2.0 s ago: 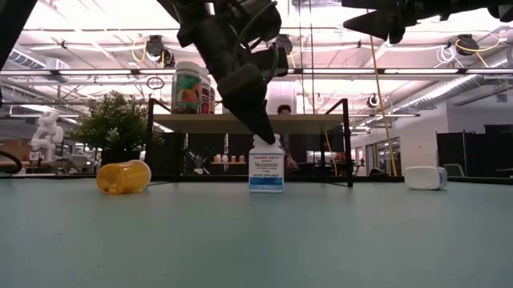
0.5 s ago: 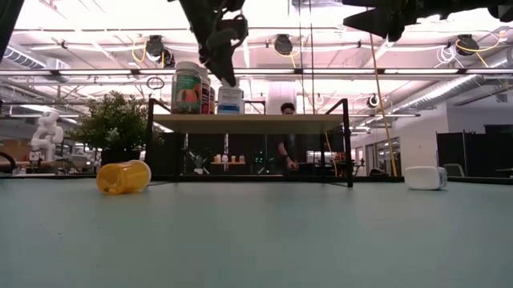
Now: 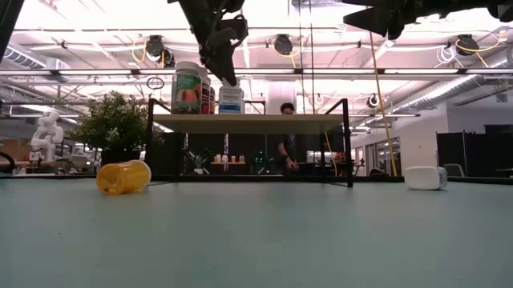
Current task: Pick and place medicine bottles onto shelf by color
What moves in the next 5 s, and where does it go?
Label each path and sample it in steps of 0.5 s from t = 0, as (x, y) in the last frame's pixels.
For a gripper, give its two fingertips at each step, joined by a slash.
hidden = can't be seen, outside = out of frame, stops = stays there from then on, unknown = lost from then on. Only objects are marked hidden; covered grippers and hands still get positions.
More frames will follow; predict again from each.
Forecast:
white melatonin bottle with blue label: (426, 178) (426, 178) (426, 178) (426, 178) (426, 178) (426, 178) (436, 178) (431, 178) (381, 104) (356, 80) (339, 76)
robot's left gripper: (231, 87)/(234, 86) (231, 86)/(234, 85) (236, 66)/(238, 66) (216, 25)/(220, 17) (254, 70)/(259, 59) (245, 89)/(248, 78) (245, 93)/(249, 85) (241, 104)/(245, 96) (250, 76)/(257, 64) (325, 45)/(345, 28) (330, 59)/(352, 44)
robot's right gripper: (342, 0)/(343, 21) (342, 0)/(343, 21) outside/(346, 20) (338, 23)/(341, 42) (389, 114)/(403, 124) (418, 139)/(445, 143) (414, 179)/(449, 190) (421, 185)/(439, 190) (371, 106)/(376, 114) (341, 72)/(348, 70) (334, 59)/(341, 56)

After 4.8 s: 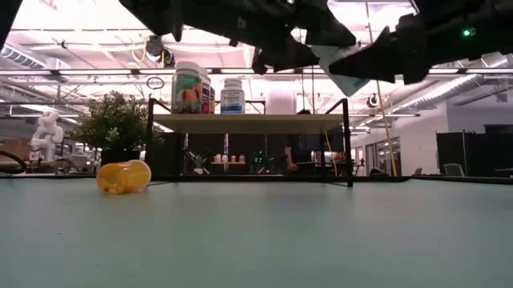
white melatonin bottle with blue label: (341, 66) (336, 93) (331, 120) (326, 139) (321, 146) (318, 147) (319, 125) (320, 102) (303, 83) (279, 74) (273, 94)
robot's left gripper: (328, 60)/(353, 43) (334, 56)/(350, 43) (332, 81)/(343, 80) (327, 129)/(331, 129) (317, 142)/(320, 142) (316, 143)/(319, 144) (311, 145)/(318, 145) (296, 128)/(308, 121) (256, 109)/(272, 110) (237, 141)/(249, 138) (238, 142)/(248, 140)
robot's right gripper: (332, 68)/(339, 65) (334, 53)/(343, 52) (350, 49)/(347, 63) (367, 84)/(352, 103) (333, 105)/(322, 120) (312, 118)/(303, 131) (311, 123)/(306, 131) (323, 88)/(317, 97) (299, 37)/(300, 43) (273, 63)/(277, 64) (267, 95)/(271, 96)

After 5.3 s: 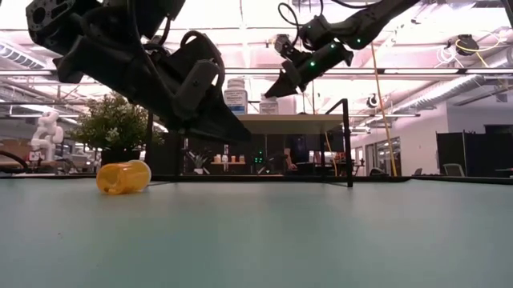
robot's left gripper: (239, 143)/(250, 141) (239, 143)/(250, 140) (239, 143)/(250, 140) (239, 143)/(250, 140) (235, 124)/(244, 118) (236, 107)/(253, 102) (297, 104)/(311, 95) (382, 118)/(413, 111) (425, 97)/(473, 80) (413, 110)/(458, 99) (403, 125)/(446, 117)
robot's right gripper: (267, 96)/(270, 97) (267, 96)/(271, 98) (268, 78)/(273, 81) (257, 76)/(261, 75) (291, 84)/(294, 83) (348, 92)/(344, 100) (488, 33)/(441, 72) outside outside outside outside

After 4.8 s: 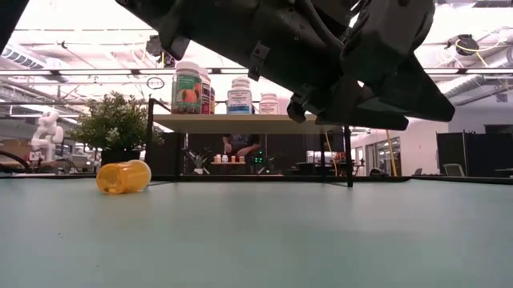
white Excedrin bottle with red label: hidden hidden hidden (437, 70) (434, 62) (444, 24) (441, 11) (416, 36) (400, 53) (399, 54) (387, 47)
robot's left gripper: (403, 123)/(445, 115) (404, 125)/(447, 117) (404, 125)/(445, 118) (412, 122)/(457, 112) (417, 108)/(461, 96) (425, 86)/(455, 75) (459, 23)/outside (413, 72)/(427, 61) (396, 86)/(407, 81) (399, 83)/(410, 77) (388, 96)/(404, 88)
robot's right gripper: outside outside outside/(496, 146) (451, 72)/(421, 86) (435, 68)/(408, 81) (440, 42)/(404, 60) outside outside/(367, 13) (403, 11)/(376, 33) (408, 22)/(386, 44) (389, 22)/(379, 34)

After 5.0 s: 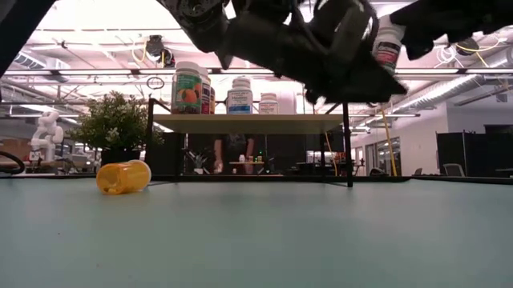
white Excedrin bottle with red label: (387, 47) (334, 47) (311, 68) (288, 89) (269, 107) stops
robot's left gripper: (388, 96)/(404, 88) (291, 101)/(306, 101) (247, 118)/(256, 116) (242, 125)/(250, 123) (244, 123)/(252, 121) (240, 128)/(248, 127) (231, 124)/(241, 122) (236, 118)/(245, 117) (236, 118)/(245, 116) (235, 119)/(243, 118) (187, 101)/(197, 96)
robot's right gripper: (389, 22)/(379, 34) (336, 30)/(333, 36) (275, 67)/(276, 70) (267, 95)/(268, 98) (267, 98)/(268, 101) (270, 75)/(272, 80) (267, 86)/(270, 87) (262, 88)/(264, 87) (251, 97)/(253, 96) (251, 100)/(252, 99) (272, 47)/(273, 50)

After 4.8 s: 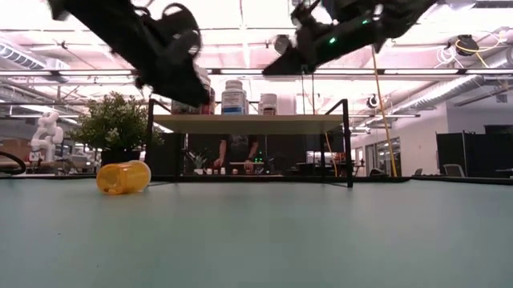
orange pill bottle with white cap: (123, 177) (123, 177) (123, 177) (125, 177) (144, 156) (184, 102) (225, 48) (234, 35) (236, 32) (240, 29) (242, 37)
robot's left gripper: (203, 106)/(213, 105) (145, 125)/(158, 119) (134, 145)/(150, 140) (120, 170)/(147, 168) (118, 189)/(135, 190) (192, 131)/(203, 125) (240, 57)/(246, 47) (240, 52)/(246, 41) (241, 52)/(247, 43) (249, 45)/(254, 35) (249, 47)/(256, 36)
robot's right gripper: (262, 75)/(264, 76) (290, 12)/(289, 16) outside/(292, 14) (293, 6)/(293, 22) (293, 1)/(292, 16) (297, 19)/(292, 33) outside/(271, 17) outside/(246, 22) (260, 0)/(245, 24) (256, 5)/(245, 25) (254, 7)/(246, 23)

